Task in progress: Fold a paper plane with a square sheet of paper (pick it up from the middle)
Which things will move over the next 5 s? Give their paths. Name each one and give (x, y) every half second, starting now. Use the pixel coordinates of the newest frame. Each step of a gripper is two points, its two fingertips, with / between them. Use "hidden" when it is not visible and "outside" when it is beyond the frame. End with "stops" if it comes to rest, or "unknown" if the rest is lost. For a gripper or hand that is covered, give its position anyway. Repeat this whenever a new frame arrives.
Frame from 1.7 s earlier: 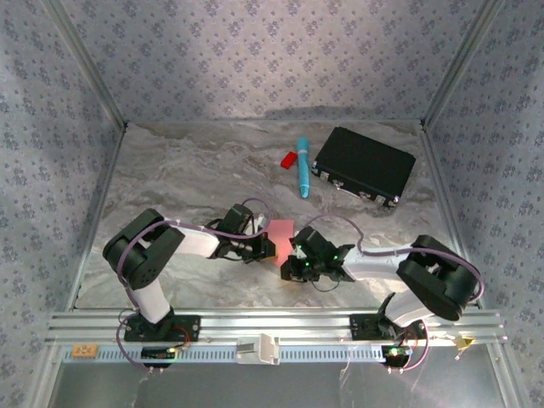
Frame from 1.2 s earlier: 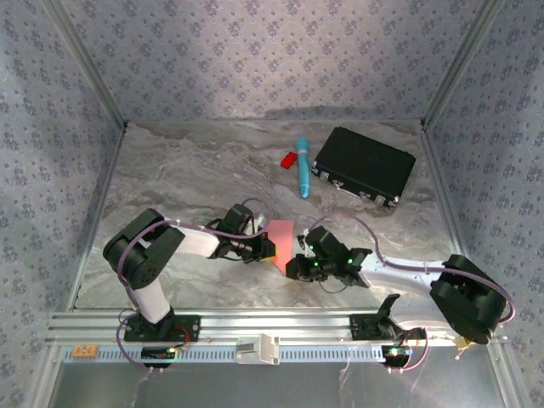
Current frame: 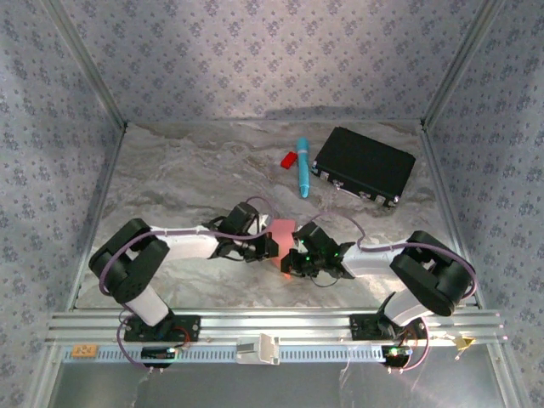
robot's left gripper: (279, 254)/(279, 254) (277, 257)/(277, 257) (267, 248)/(267, 248) (256, 240)/(256, 240) (269, 247)/(269, 247) (269, 250)/(269, 250) (269, 250)/(269, 250) (270, 250)/(270, 250) (259, 247)/(266, 244) (251, 244)/(261, 239) (251, 244)/(261, 239)
robot's right gripper: (282, 269)/(282, 269) (281, 269)/(282, 269) (281, 269)/(282, 269) (282, 270)/(282, 270) (284, 270)/(284, 270) (278, 263)/(278, 263) (274, 264)/(275, 264) (294, 274)/(297, 274) (292, 253)/(304, 256) (286, 249)/(293, 250) (289, 246)/(291, 246)

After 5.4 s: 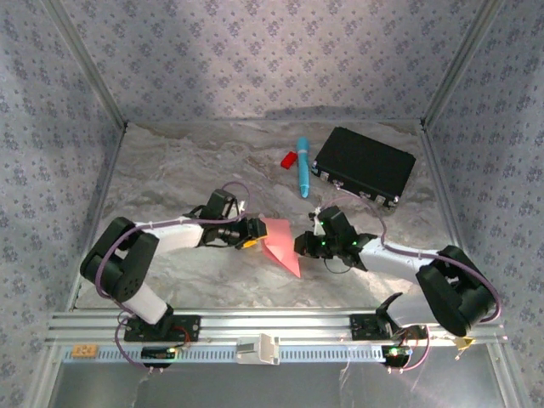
robot's left gripper: (257, 241)/(267, 235) (267, 237)/(272, 232) (271, 233)/(272, 231) (270, 231)/(270, 231) (271, 233)/(272, 232) (271, 232)/(271, 232) (271, 232)/(271, 232) (269, 234)/(272, 231) (268, 232)/(276, 224) (268, 232)/(276, 224) (270, 230)/(272, 229)
robot's right gripper: (294, 246)/(295, 246) (292, 246)/(297, 248) (282, 260)/(295, 254) (283, 263)/(293, 253) (284, 265)/(294, 254) (279, 265)/(290, 254) (284, 264)/(292, 256) (284, 260)/(287, 257) stops

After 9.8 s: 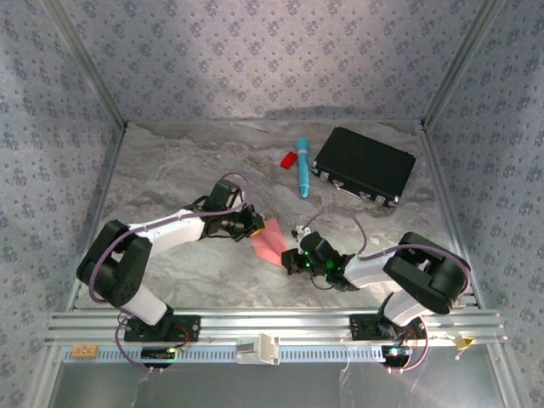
robot's left gripper: (264, 228)/(265, 228) (273, 232)/(273, 232) (273, 236)/(273, 236) stops

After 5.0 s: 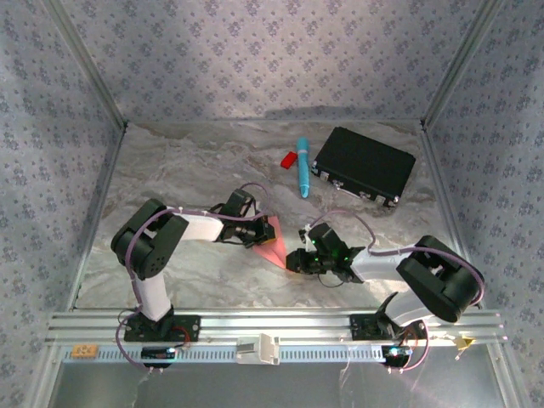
robot's right gripper: (286, 264)/(288, 264) (288, 266)/(291, 266) (292, 268)/(292, 268) (292, 270)/(294, 270) (294, 271)/(295, 271) (293, 259)/(294, 259) (275, 254)/(275, 254) (277, 259)/(277, 259) (279, 261)/(279, 261) (285, 266)/(286, 266) (294, 273)/(295, 273)

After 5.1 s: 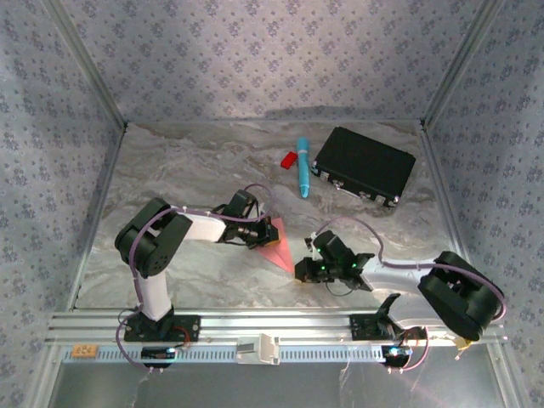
robot's left gripper: (279, 239)/(279, 239) (279, 240)/(279, 240) (279, 240)/(279, 240) (279, 239)/(279, 239) (276, 236)/(277, 235) (279, 243)/(280, 243) (280, 242)/(280, 242) (279, 242)/(281, 241) (282, 242)/(282, 242) (276, 236)/(277, 236) (260, 221)/(261, 221)
robot's right gripper: (295, 273)/(295, 273) (290, 258)/(290, 258) (276, 251)/(277, 251) (280, 254)/(280, 254) (282, 255)/(282, 255) (282, 255)/(283, 255) (280, 248)/(280, 248) (282, 255)/(283, 255) stops

